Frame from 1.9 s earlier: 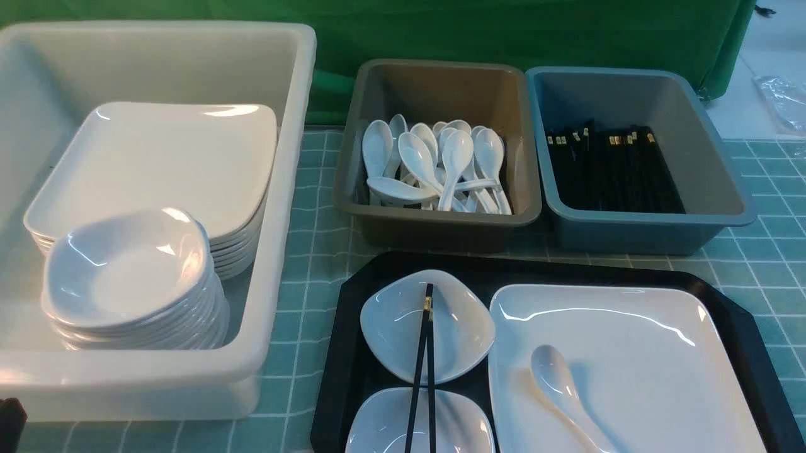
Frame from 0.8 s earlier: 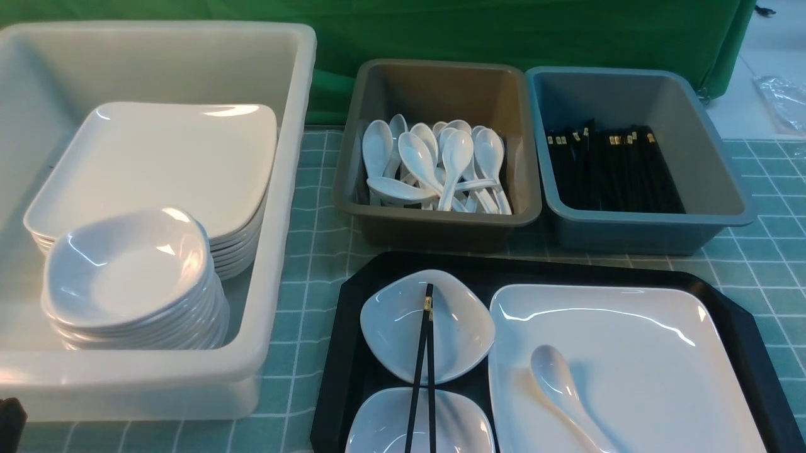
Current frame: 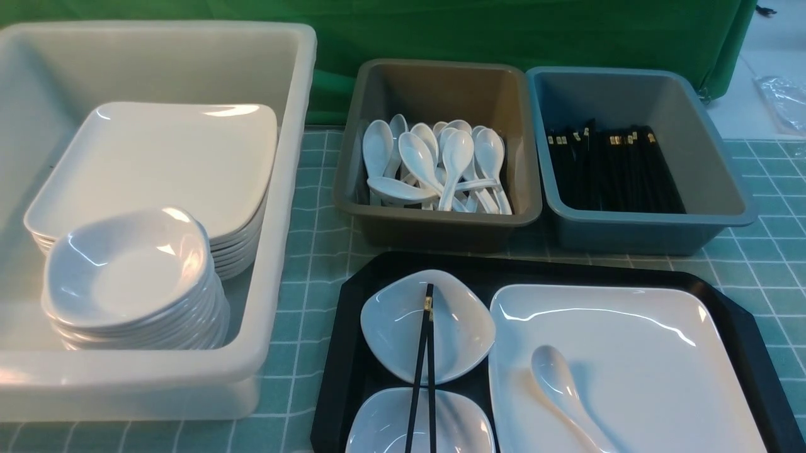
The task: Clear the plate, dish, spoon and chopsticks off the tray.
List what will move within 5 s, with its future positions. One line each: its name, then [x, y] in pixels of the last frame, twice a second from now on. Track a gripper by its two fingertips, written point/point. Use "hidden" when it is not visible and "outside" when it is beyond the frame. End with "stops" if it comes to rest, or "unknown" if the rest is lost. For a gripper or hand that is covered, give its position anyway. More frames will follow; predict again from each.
white soup spoon: [568, 398] [568, 398] [568, 398] [568, 398] [572, 397] [529, 231] [479, 133] [447, 153] [435, 161] stops
robot's left gripper: outside outside [57, 380]/[59, 380] outside [140, 436]/[140, 436] [145, 425]/[145, 425] [151, 415]/[151, 415] [214, 412]/[214, 412] [379, 375]/[379, 375] [209, 341]/[210, 341] [108, 383]/[109, 383]
robot's right gripper: outside outside [668, 412]/[670, 411] [609, 420]/[631, 408] [577, 438]/[604, 420] [530, 259]/[546, 252] [442, 130]/[467, 124] [553, 96]/[558, 93] [709, 177]/[711, 176] [493, 294]/[530, 280] [403, 331]/[447, 312]

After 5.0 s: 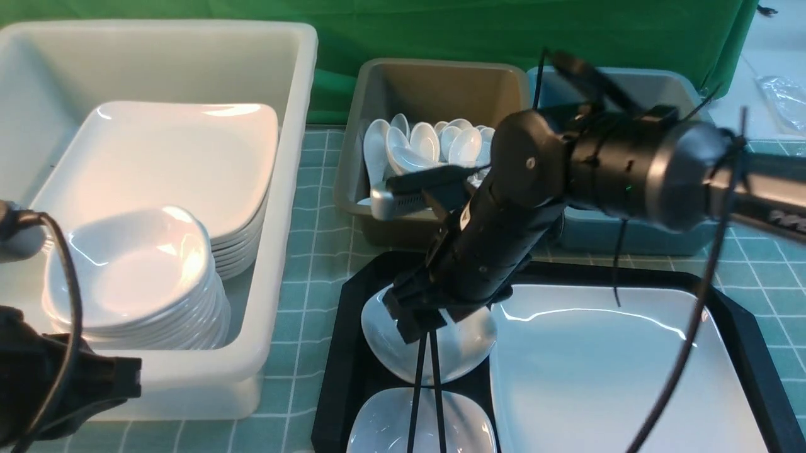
pair of black chopsticks: [427, 374] [465, 391] [490, 361] [573, 207] [611, 147] [608, 165] stops
small white dish: [421, 437] [421, 437] [421, 437] [421, 437] [421, 437] [421, 437] [421, 437] [421, 439] [427, 420] [433, 401] [400, 367]
robot's left gripper: [108, 383]/[109, 383] [105, 382]/[106, 382] [108, 372]/[109, 372] [114, 367]/[115, 367] [125, 372]/[126, 372] [160, 394]/[161, 394] [338, 379]/[338, 379] [367, 367]/[393, 387] [378, 401]/[418, 427] [388, 411]/[394, 414] [335, 282]/[338, 283]
robot's right gripper: [403, 331]/[447, 312] [410, 350]/[436, 341] [417, 298]/[424, 296] [525, 140]/[532, 140] [630, 59]/[636, 61] [628, 93]/[666, 103] [805, 20]/outside outside outside stops

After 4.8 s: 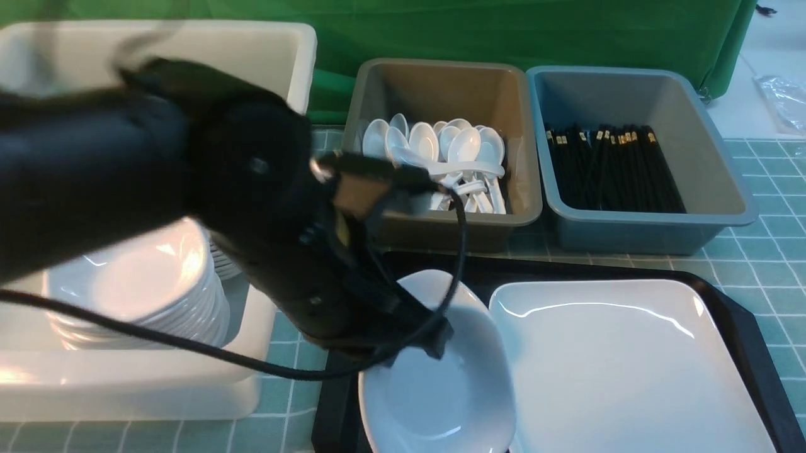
small white dish: [437, 384] [325, 334] [213, 284] [108, 239] [112, 261] [122, 258] hidden [122, 258] stops
small white dish: [428, 327] [428, 327] [428, 327] [428, 327] [428, 327] [428, 327] [428, 327] [426, 325] [415, 321] [390, 290] [352, 173]
robot's left gripper: [382, 346]/[384, 347] [16, 172]/[19, 172] [15, 208]/[18, 206] [28, 261]/[43, 254] outside/[55, 244] [289, 292]/[293, 293] [394, 360]/[428, 393] [421, 354]/[452, 398] [435, 356]/[445, 371] [437, 326]/[438, 328] [387, 136]/[389, 137]

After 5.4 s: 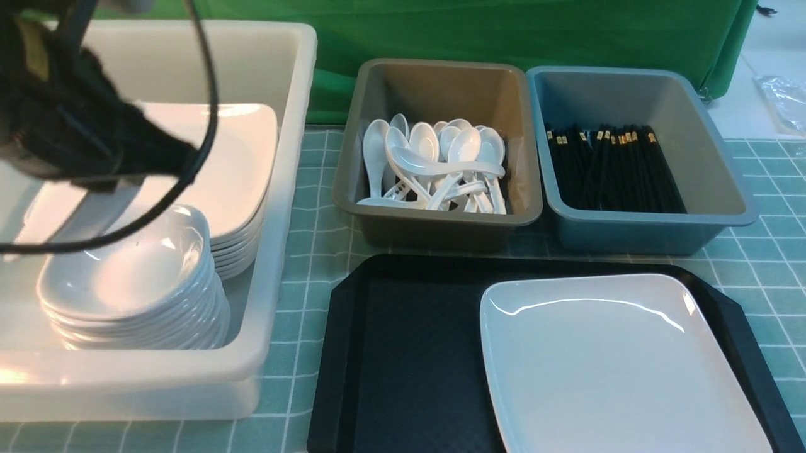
small white dish: [82, 204] [119, 241] [121, 253] stops
white square plate: [617, 374] [617, 374] [617, 374] [617, 374] [617, 374] [619, 380] [622, 396] [562, 383] [536, 396] [533, 396] [529, 398]
robot's left gripper: [120, 160]/[122, 161] [157, 214]/[166, 218] [115, 144]/[187, 165] [470, 349]/[473, 350] [495, 430]/[542, 445] [514, 436]/[520, 437] [488, 445]/[493, 446] [434, 406]/[437, 407] [395, 447]/[400, 447] stops
robot's right gripper: outside outside outside outside outside outside outside outside [780, 350]/[782, 350] [656, 348]/[690, 353] [616, 359]/[651, 367]

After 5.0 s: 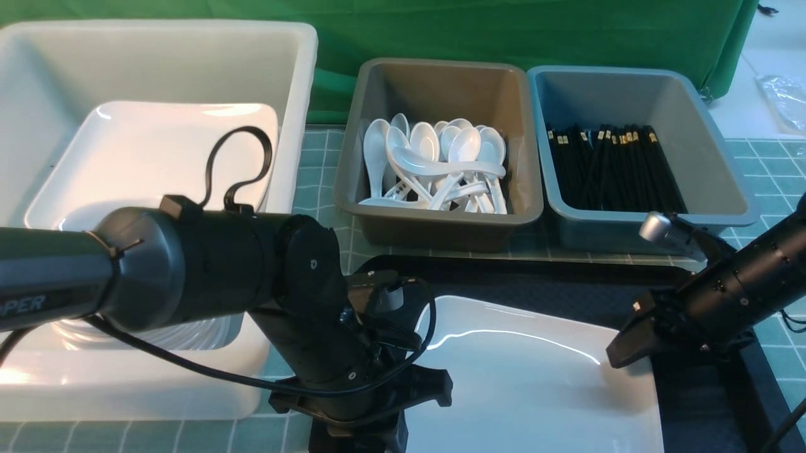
white square plate: [529, 398] [518, 397] [506, 396] [523, 353] [541, 309] [482, 175] [300, 54] [170, 69] [161, 100] [168, 119] [163, 142]
robot's left gripper: [392, 442]/[397, 442] [381, 444]/[391, 445] [362, 364]/[424, 370] [408, 274]/[412, 274] [328, 160]/[330, 160] [92, 161]/[93, 160] outside outside outside stops
robot's right gripper: [616, 359]/[651, 367] [613, 363]/[624, 365] [610, 361]/[621, 363] [624, 312]/[630, 313] [667, 213]/[671, 213] [627, 56]/[631, 55] outside outside [266, 36]/[271, 36] [253, 55]/[273, 54] [275, 71]/[297, 65]

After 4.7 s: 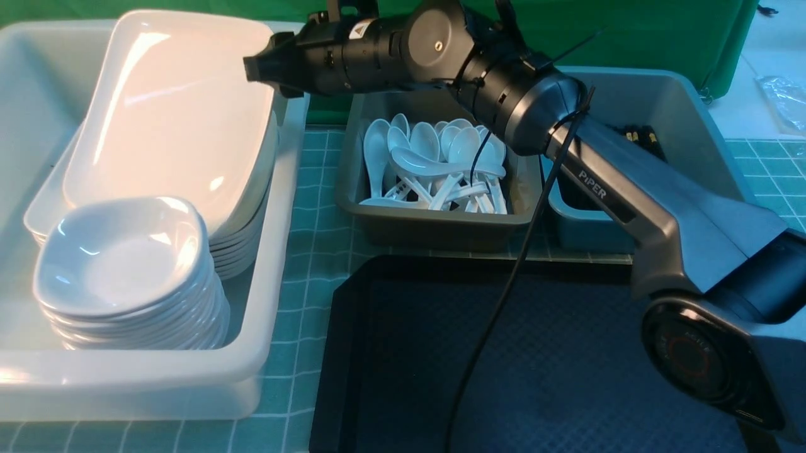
white square plate: [171, 126] [157, 153] [149, 169] stops
robot's left gripper: outside outside outside outside [90, 166]/[91, 166] [142, 201]/[144, 202] outside outside outside [18, 419]/[19, 419] [12, 410]/[14, 410]
robot's right gripper: [257, 65]/[280, 62] [282, 73]/[305, 64] [351, 66]/[355, 64] outside outside outside outside outside stops

